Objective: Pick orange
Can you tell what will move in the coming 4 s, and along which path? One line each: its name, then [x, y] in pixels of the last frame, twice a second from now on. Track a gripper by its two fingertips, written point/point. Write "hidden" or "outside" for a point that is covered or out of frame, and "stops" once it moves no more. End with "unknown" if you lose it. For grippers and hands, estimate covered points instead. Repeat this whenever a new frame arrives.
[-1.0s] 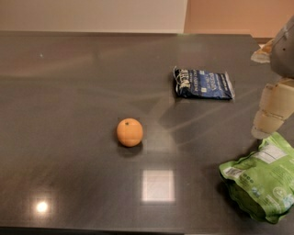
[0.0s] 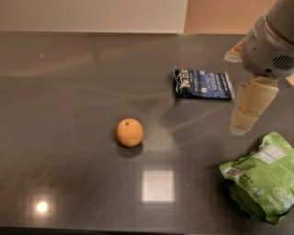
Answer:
orange: [130, 132] [130, 132] [130, 132] [130, 132] [130, 132] [130, 132] [130, 133] [130, 131] [132, 125]
robot gripper: [237, 132]/[226, 58] [211, 134]/[197, 64] [188, 140]/[173, 73] [169, 145]/[154, 81] [155, 150]/[140, 88] [143, 156]/[128, 96] [136, 155]/[124, 110] [132, 149]/[124, 118] [132, 141]/[125, 112]

